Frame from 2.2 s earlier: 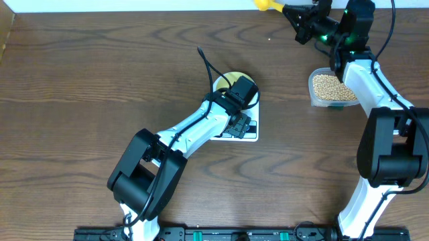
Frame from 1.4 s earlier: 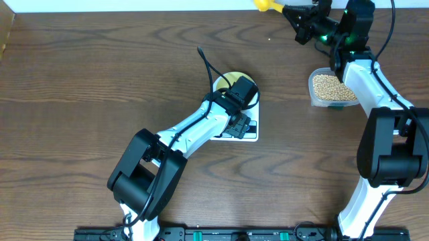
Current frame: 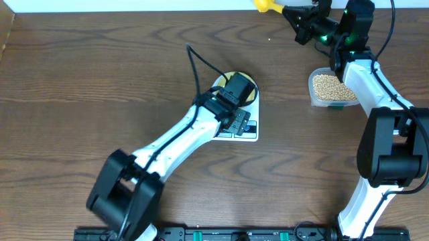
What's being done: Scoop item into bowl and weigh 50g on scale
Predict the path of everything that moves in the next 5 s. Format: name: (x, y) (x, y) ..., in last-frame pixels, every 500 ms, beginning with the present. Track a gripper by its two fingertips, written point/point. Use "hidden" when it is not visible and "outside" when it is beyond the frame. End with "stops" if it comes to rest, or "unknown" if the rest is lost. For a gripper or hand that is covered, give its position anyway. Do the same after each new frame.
yellow measuring scoop: (268, 5) (268, 5) (268, 5) (268, 5) (268, 5) (268, 5) (289, 6) hidden hidden (357, 87) (351, 86)
robot's left gripper: (214, 110)/(239, 121) (214, 105)/(240, 117) (214, 103)/(239, 117) (189, 100)/(216, 115) (186, 102)/(214, 118) (188, 97)/(215, 113) stops
robot's right gripper: (284, 11)/(284, 11) (284, 11)/(284, 11) (284, 11)/(284, 11) (284, 11)/(284, 11) (284, 11)/(284, 11) (284, 11)/(284, 11) (302, 14)/(302, 14) (347, 24)/(347, 24) (370, 67)/(370, 67) (363, 73)/(363, 73) (349, 83)/(349, 83)

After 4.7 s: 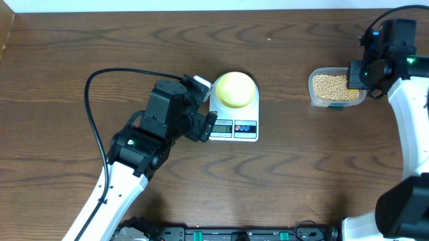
yellow measuring scoop: (357, 87) (347, 86) (337, 85) (337, 86) (344, 84) (337, 77) (329, 71) (309, 67) (270, 69) (253, 69) (252, 70)
robot's right gripper: (358, 77)/(358, 77) (348, 84)/(348, 84) (339, 86)/(339, 86) (345, 87)/(345, 87) (361, 86)/(361, 86) (365, 83)/(365, 83) (361, 78)/(361, 78) (330, 70)/(330, 70) (286, 68)/(286, 68) (266, 73)/(266, 73) (268, 73)/(268, 73)

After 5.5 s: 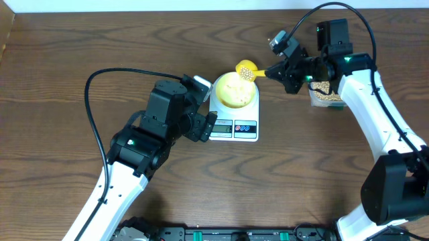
yellow measuring scoop: (250, 71) (246, 73) (242, 74) (241, 65) (294, 37) (335, 64) hidden hidden hidden (337, 83) (338, 84)
robot's right gripper: (266, 73)/(266, 73) (260, 76)/(260, 76) (260, 76)/(260, 76) (260, 67)/(260, 67) (312, 46)/(312, 46) (341, 68)/(341, 68) (353, 85)/(353, 85) (353, 82)/(353, 82) (344, 87)/(344, 87) stops

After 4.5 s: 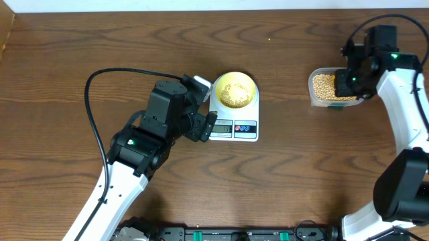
yellow measuring scoop: (337, 83) (338, 84) (339, 85) (342, 83) (340, 75) (320, 63) (280, 59) (251, 68) (240, 72) (244, 72) (245, 73)
robot's right gripper: (341, 87)/(341, 87) (343, 86)/(343, 86) (344, 89)/(344, 89) (360, 89)/(360, 89) (359, 82)/(359, 82) (342, 71)/(342, 71) (299, 63)/(299, 63) (268, 71)/(268, 71) (261, 75)/(261, 75) stops

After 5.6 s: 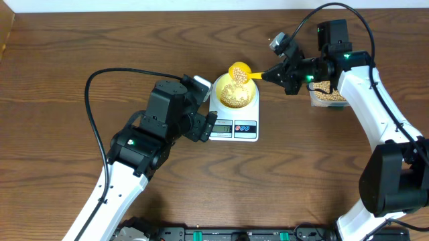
yellow measuring scoop: (243, 74) (242, 74) (242, 74) (241, 73) (242, 63) (260, 35) (315, 23) (342, 48) hidden hidden hidden
robot's right gripper: (263, 76)/(263, 76) (262, 77)/(262, 77) (262, 77)/(262, 77) (262, 77)/(262, 77) (262, 72)/(262, 72) (274, 42)/(274, 42) (337, 28)/(337, 28) (345, 62)/(345, 62) (351, 83)/(351, 83) (350, 84)/(350, 84) (347, 88)/(347, 88)

